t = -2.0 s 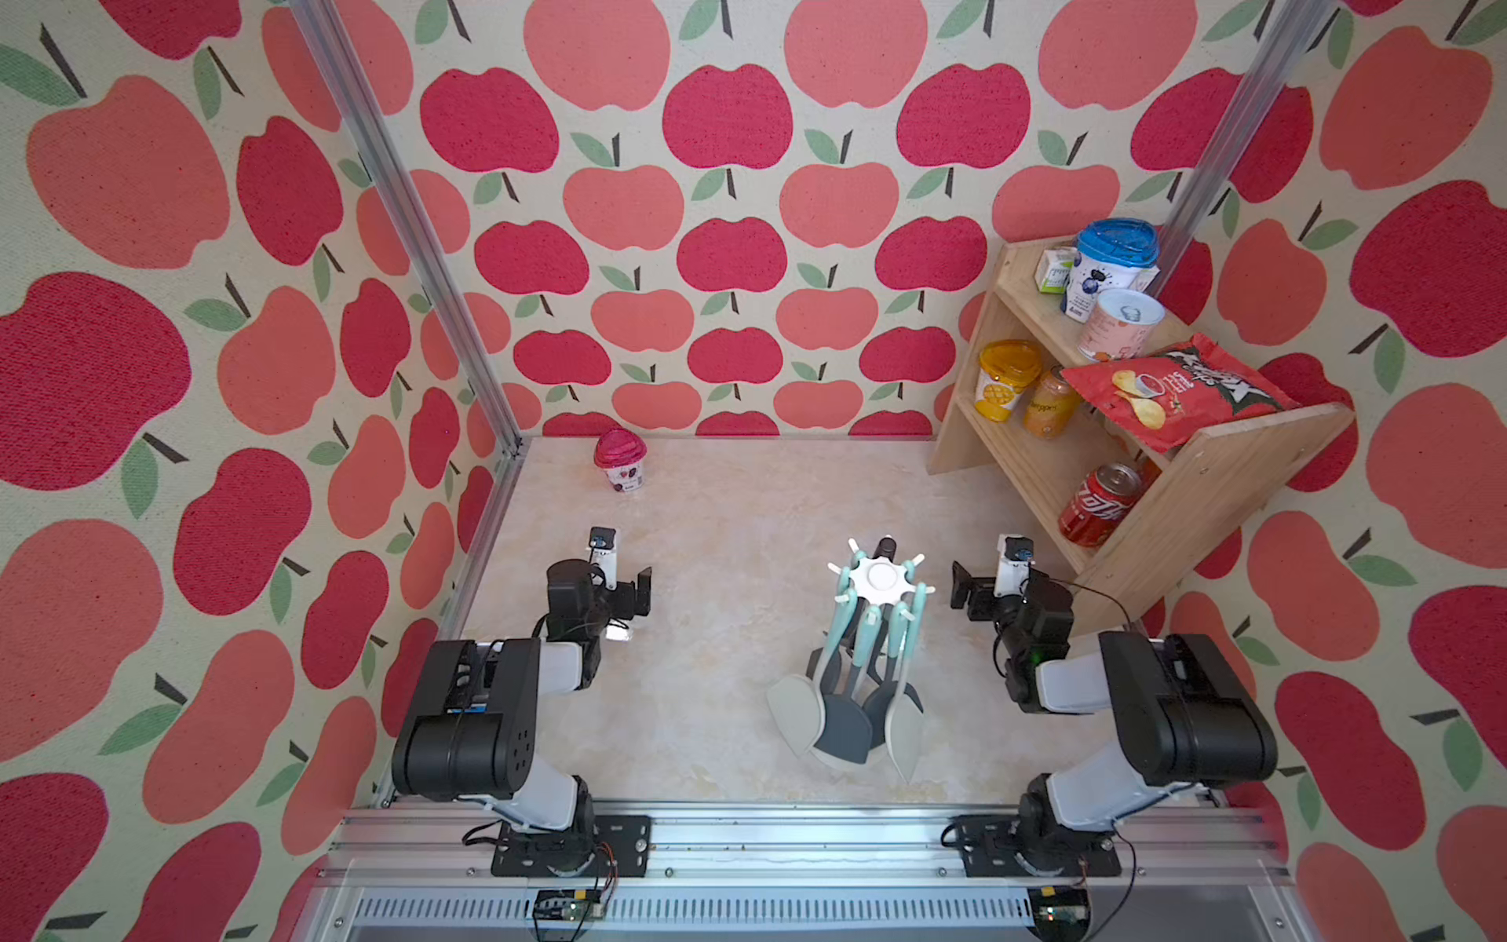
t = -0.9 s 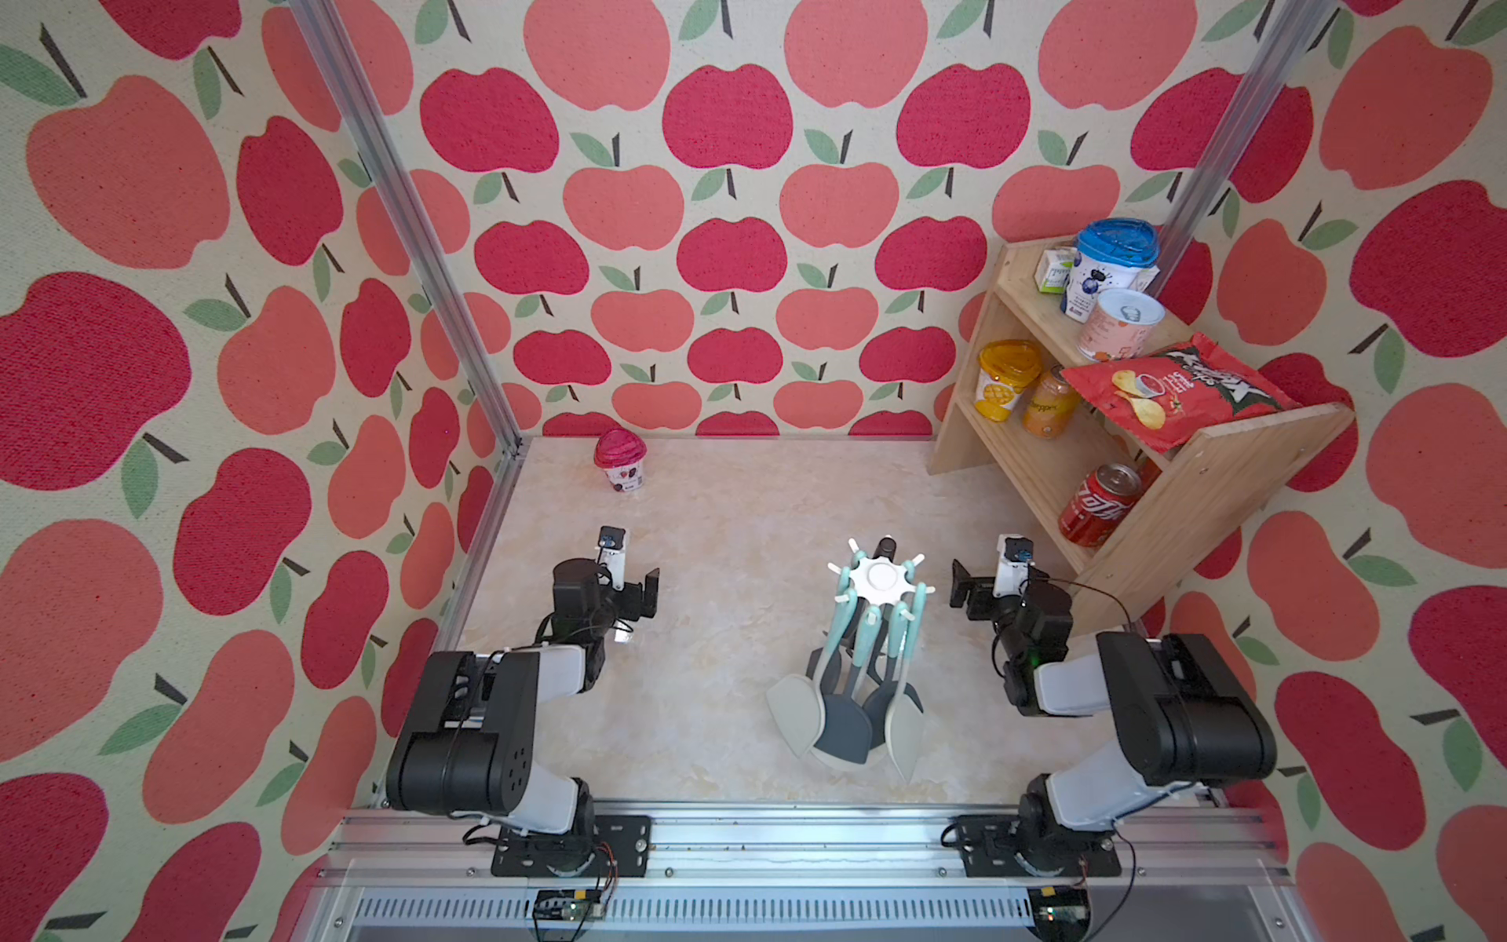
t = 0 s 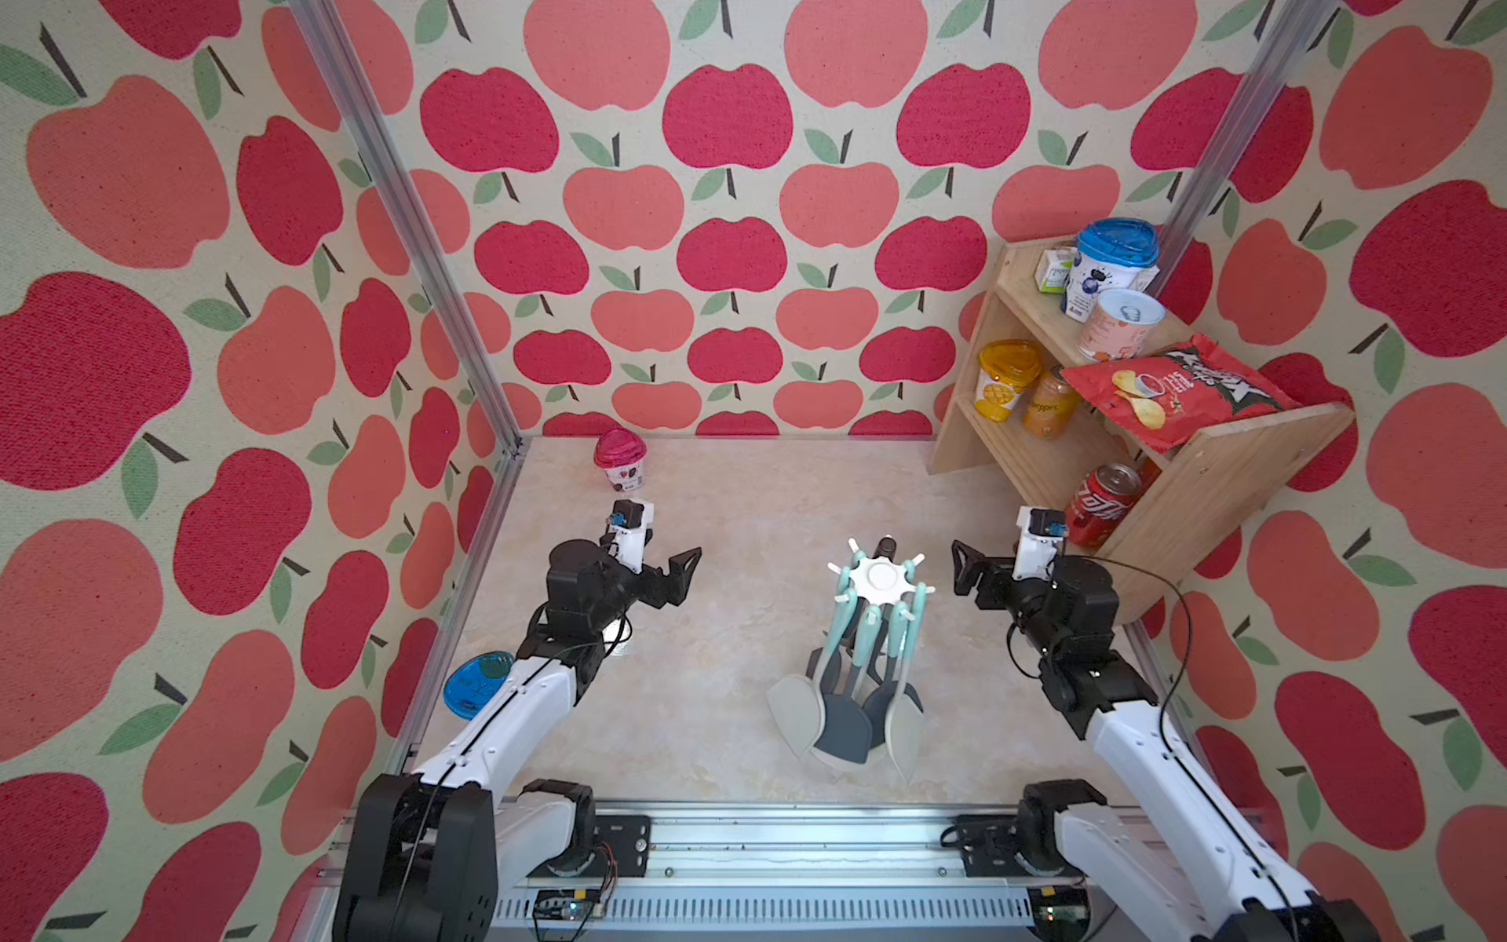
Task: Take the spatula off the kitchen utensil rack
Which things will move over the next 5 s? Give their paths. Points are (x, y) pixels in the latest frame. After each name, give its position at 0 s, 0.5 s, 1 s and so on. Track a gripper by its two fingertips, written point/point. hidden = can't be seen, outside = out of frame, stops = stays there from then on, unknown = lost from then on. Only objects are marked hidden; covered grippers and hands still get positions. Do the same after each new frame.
white utensil rack with hanging utensils: (862, 657) (862, 657) (862, 657) (862, 657) (862, 657) (863, 657) (864, 657) (873, 657) (882, 657) (864, 645) (827, 625)
beige spatula with mint handle: (907, 692) (907, 692) (907, 692) (907, 692) (907, 692) (907, 692) (907, 692) (915, 691) (924, 690) (908, 670) (874, 638)
dark grey spatula with mint handle: (902, 659) (902, 659) (902, 659) (902, 659) (902, 659) (902, 659) (902, 659) (912, 658) (922, 657) (903, 642) (866, 617)
robot's left gripper: (654, 533)/(699, 551) (680, 544)/(718, 569) (719, 571)/(749, 609) (763, 592)/(787, 642) (801, 601)/(819, 647) (832, 613)/(844, 663) (855, 617)/(863, 662) (877, 634)/(879, 658) (892, 645)/(893, 659) (877, 637)/(880, 651) (843, 596)/(849, 608)
robot's right gripper: (954, 544)/(1012, 547) (910, 594)/(951, 608) (875, 629)/(913, 643) (881, 624)/(919, 640) (891, 618)/(929, 636) (889, 612)/(926, 631) (888, 608)/(925, 626) (888, 603)/(924, 620) (889, 603)/(925, 620) (891, 584)/(927, 598) (874, 555)/(911, 563)

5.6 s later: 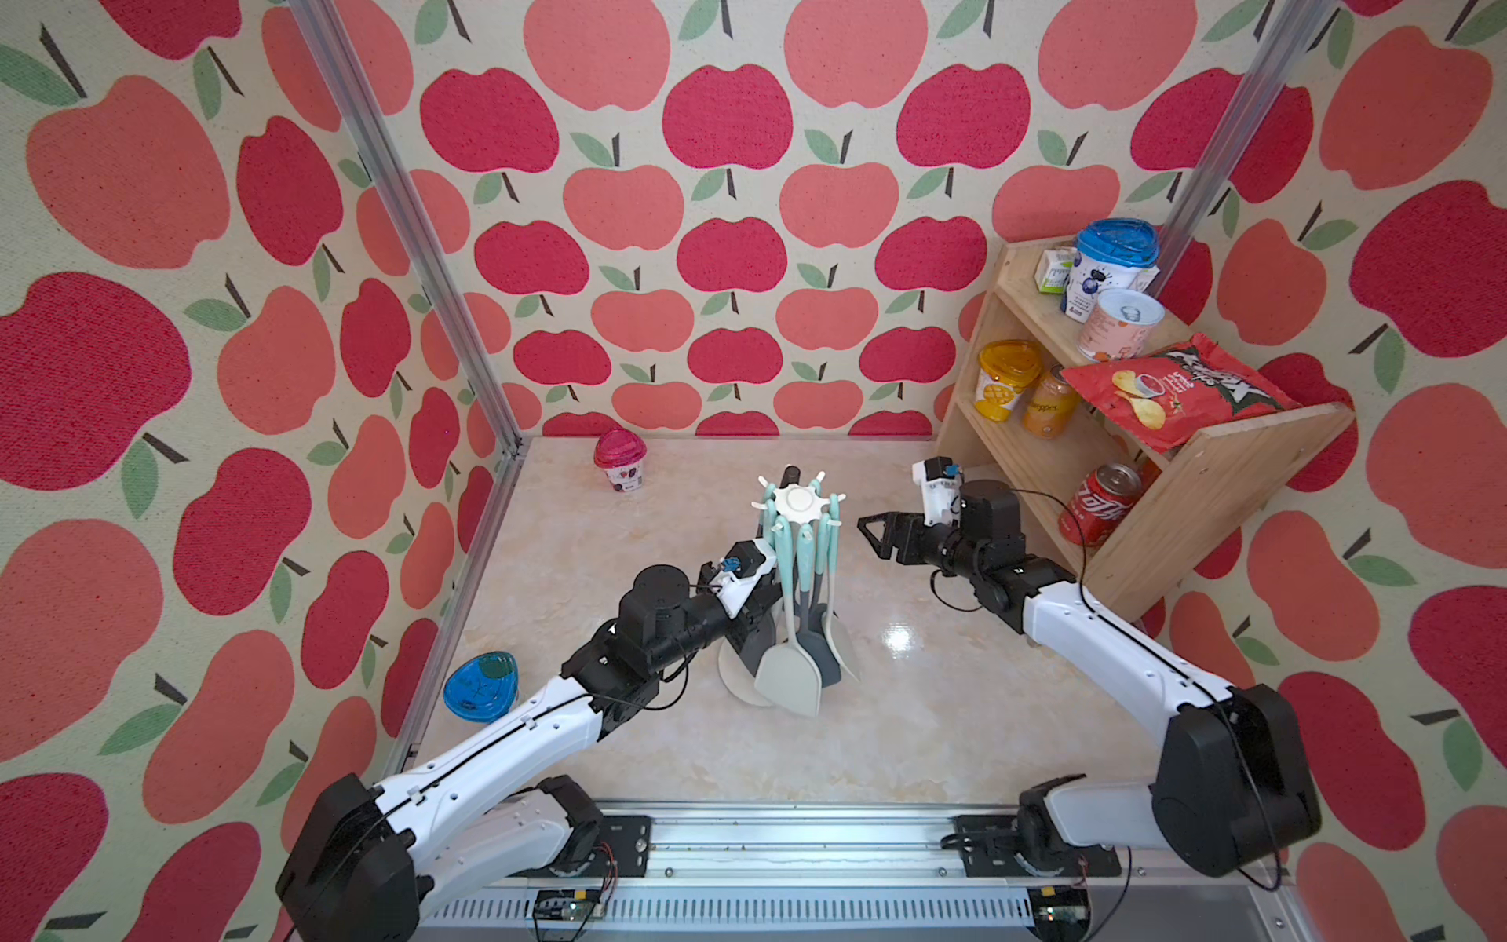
white utensil rack with hanging utensils: (784, 601) (734, 593) (722, 591) (720, 591) (720, 591) (720, 591) (718, 589) (713, 584) stops
beige spatula with mint handle: (834, 598) (783, 590) (767, 586) (765, 586) (765, 586) (765, 586) (763, 584) (761, 582) (761, 579) (761, 579) (785, 572)
dark grey spatula with mint handle: (822, 586) (771, 581) (755, 579) (753, 579) (753, 579) (753, 579) (751, 577) (749, 572) (751, 570) (751, 568) (772, 564)
robot's left gripper: (780, 570)/(787, 581) (725, 569)/(734, 577) (715, 570)/(725, 578) (714, 570)/(723, 578) (713, 570)/(722, 578) (712, 569)/(722, 577) (711, 567)/(721, 575) (710, 563)/(719, 571) stops
robot's right gripper: (860, 522)/(894, 523) (839, 509)/(867, 495) (810, 547)/(826, 519) (792, 559)/(810, 530) (788, 557)/(798, 533) (777, 559)/(783, 538) (760, 562)/(762, 540) (748, 566)/(750, 545) (745, 561)/(748, 546) (744, 559)/(745, 553) (761, 548)/(763, 542)

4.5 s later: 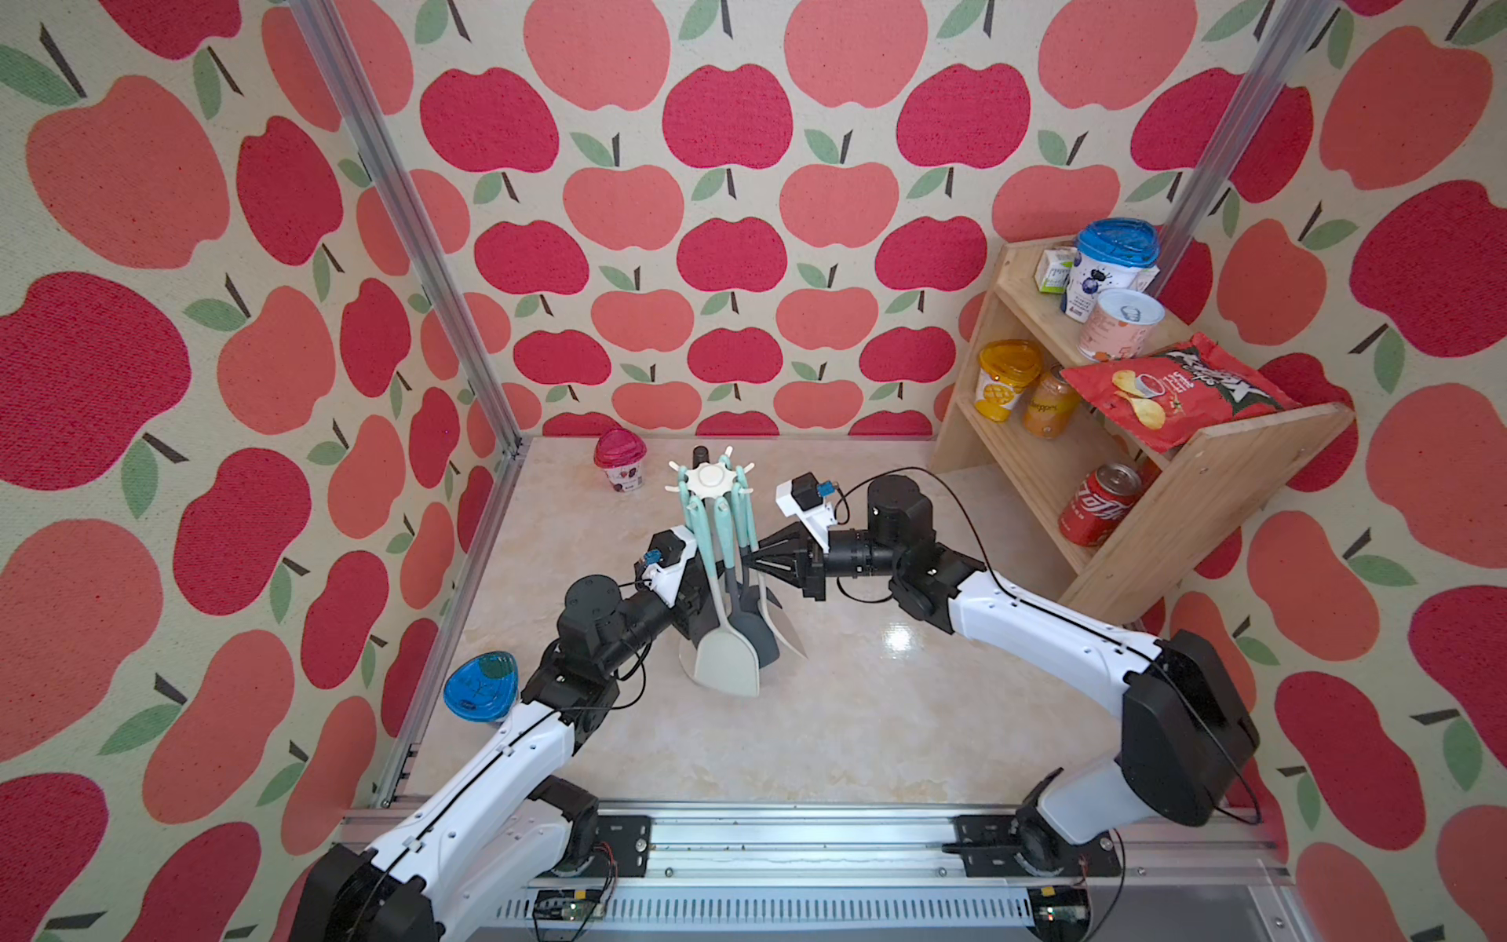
beige spatula with mint handle: (761, 579) (785, 572) (810, 565) (831, 552) (849, 532) (864, 499) (884, 460) (883, 443) (886, 436) (889, 453) (897, 478)
dark grey spatula with mint handle: (751, 568) (772, 564) (793, 560) (795, 561) (768, 569) stops
robot's right gripper: (744, 559)/(745, 553) (761, 548)/(763, 542) (780, 545)/(782, 539) (795, 533)/(798, 527) (819, 507)/(823, 503) (843, 461)/(849, 459) (873, 418)/(879, 418) (871, 408)/(877, 408) (867, 398)/(872, 397) (871, 438)/(877, 437) (882, 466)/(887, 465)

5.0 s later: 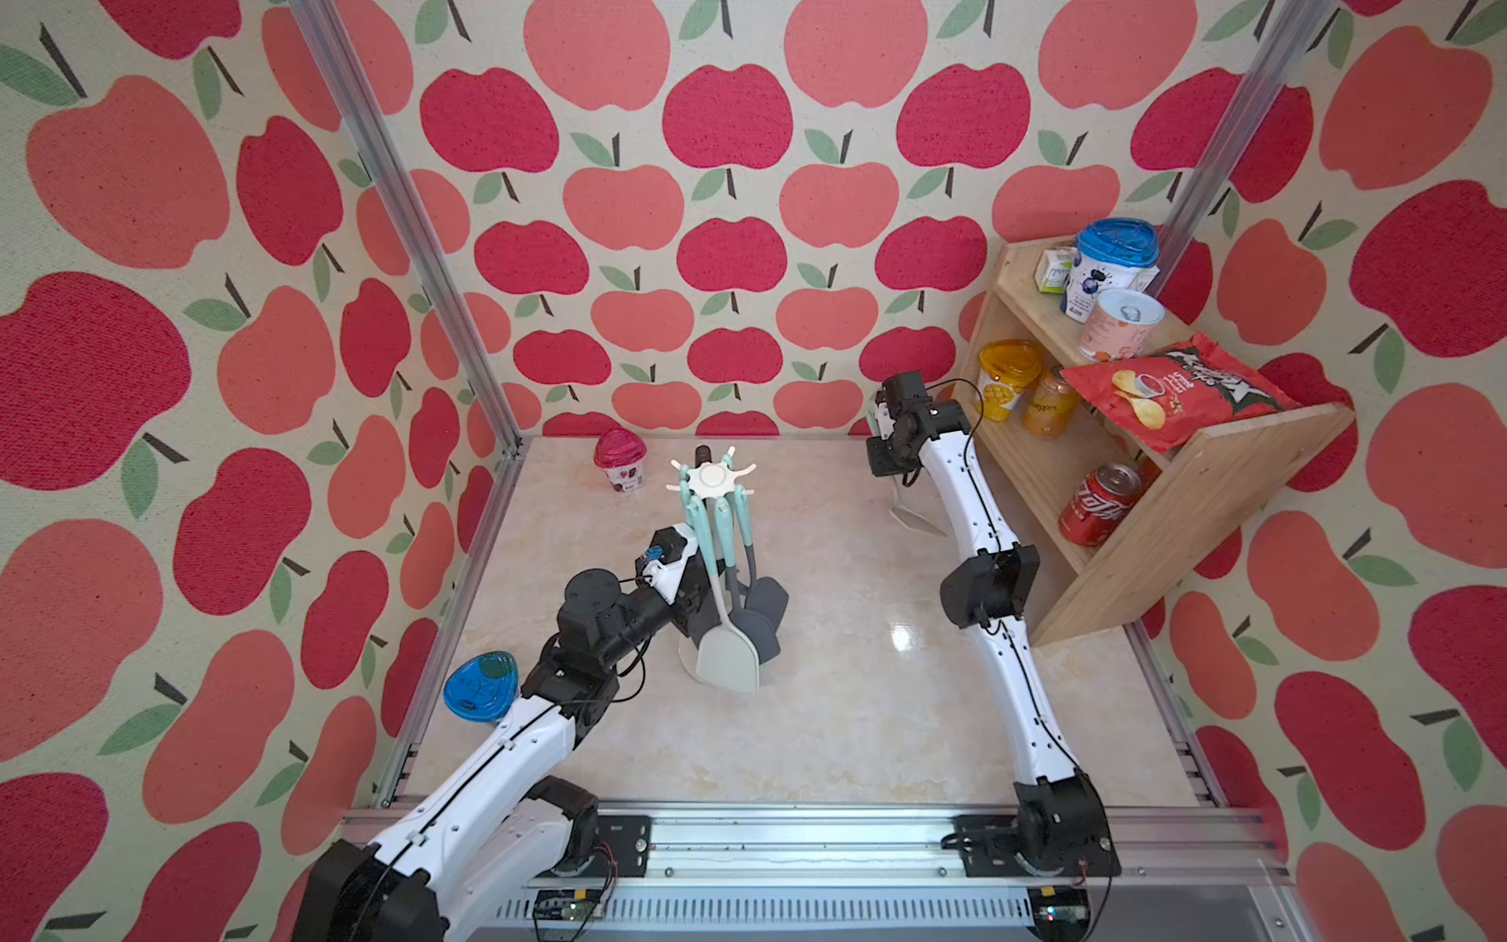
beige spatula with mint handle: (897, 478) (907, 499) (906, 510) (903, 519) stops
robot's right gripper: (882, 466)/(887, 465) (890, 488)/(896, 488) (891, 502)/(896, 502) (882, 503)/(899, 502) (867, 462)/(887, 459) (846, 381)/(870, 377) (877, 291)/(933, 276) (890, 294)/(968, 269) (809, 407)/(853, 390) (801, 515)/(826, 493) (781, 547)/(800, 522)

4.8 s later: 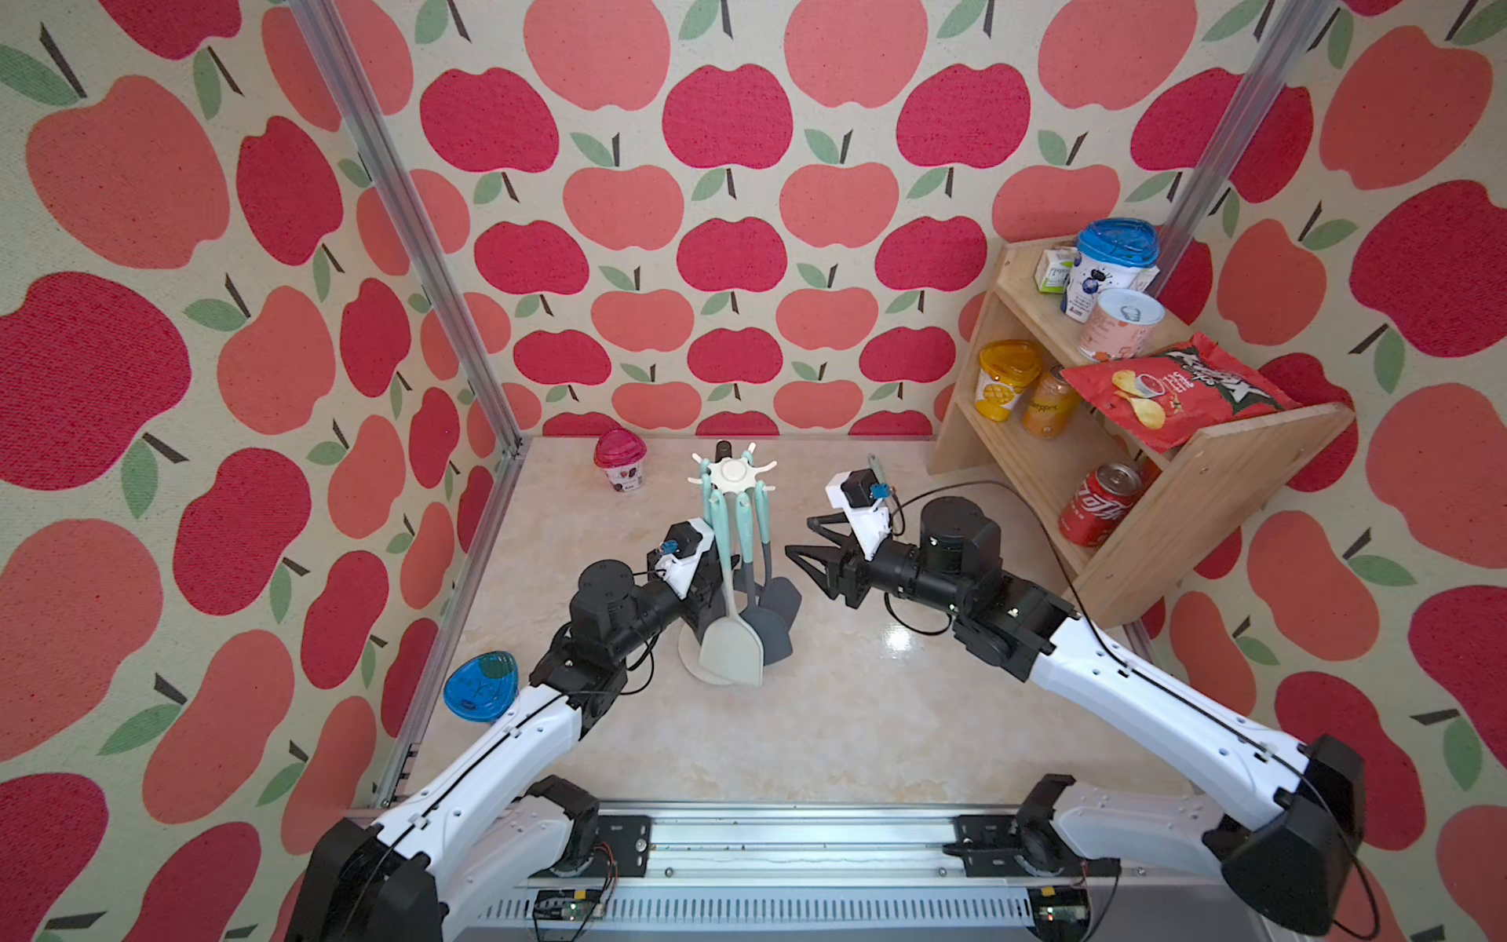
dark grey spatula with mint handle: (772, 568) (772, 568) (772, 568) (772, 568) (774, 572) (784, 571) (802, 563) (829, 547) (864, 524) (867, 517) (860, 510)
robot's right gripper: (787, 548)/(808, 523) (771, 546)/(788, 521) (760, 547)/(776, 525) (757, 536)/(770, 517) (758, 532)/(763, 524) (769, 535)/(774, 526) (788, 525)/(794, 516) (832, 489)/(840, 483) (871, 455)/(880, 453) (864, 451)/(872, 449) (862, 444)/(870, 443)

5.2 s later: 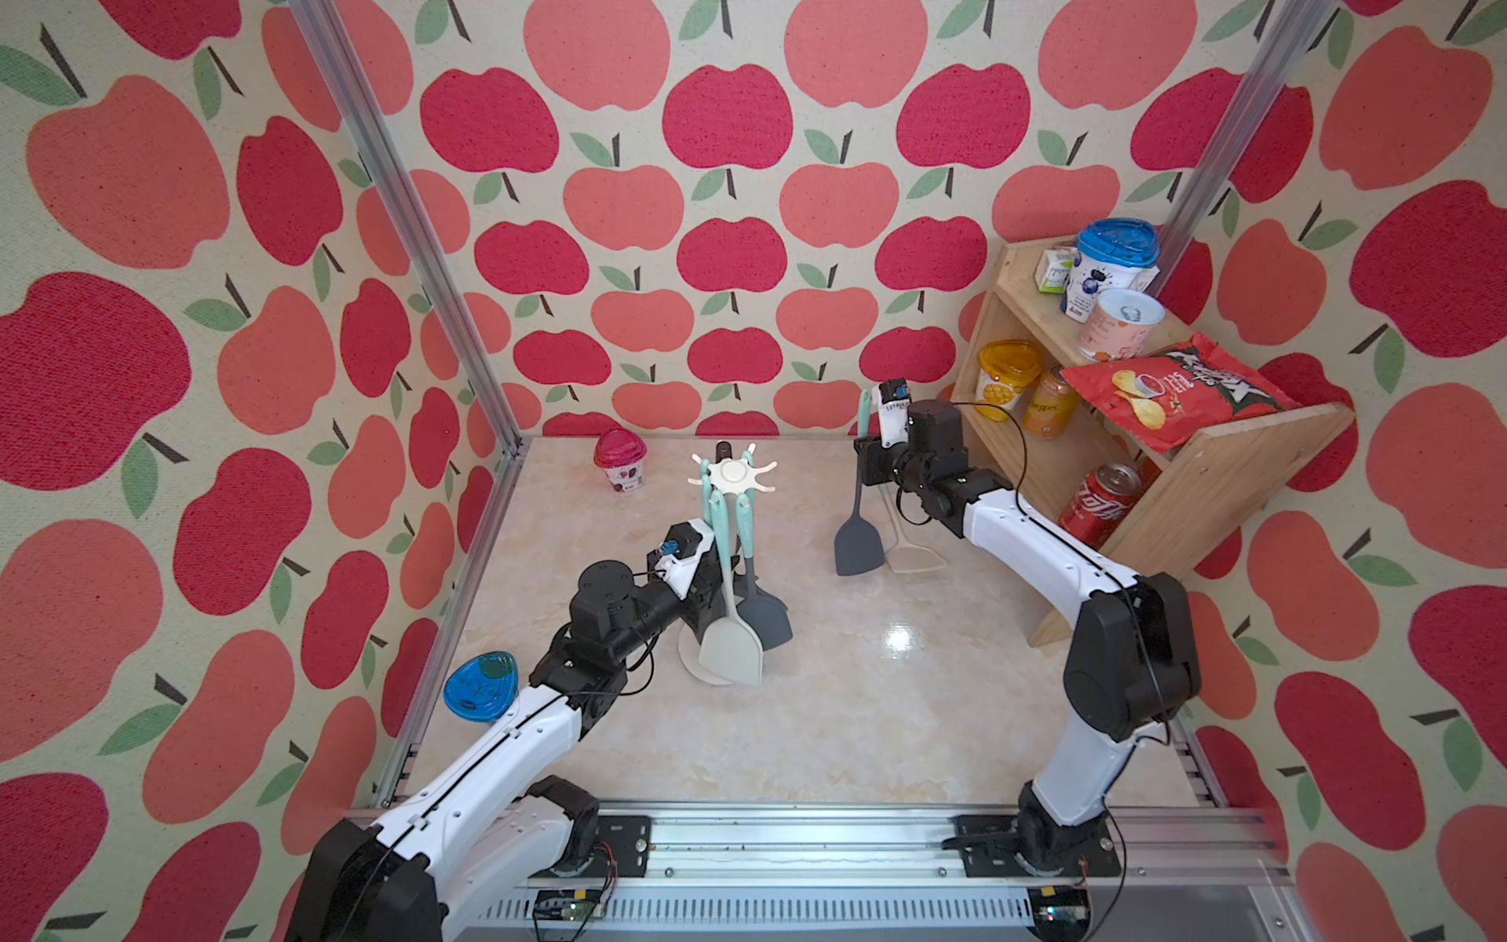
robot's right gripper: (856, 443)/(864, 441) (843, 439)/(850, 438) (844, 438)/(851, 438) (837, 441)/(844, 441) (836, 446)/(843, 446) (834, 453)/(840, 453) (833, 457)/(839, 457) (831, 461)/(837, 461) (832, 461)/(838, 461) (833, 472)/(840, 473) (824, 477)/(842, 478)

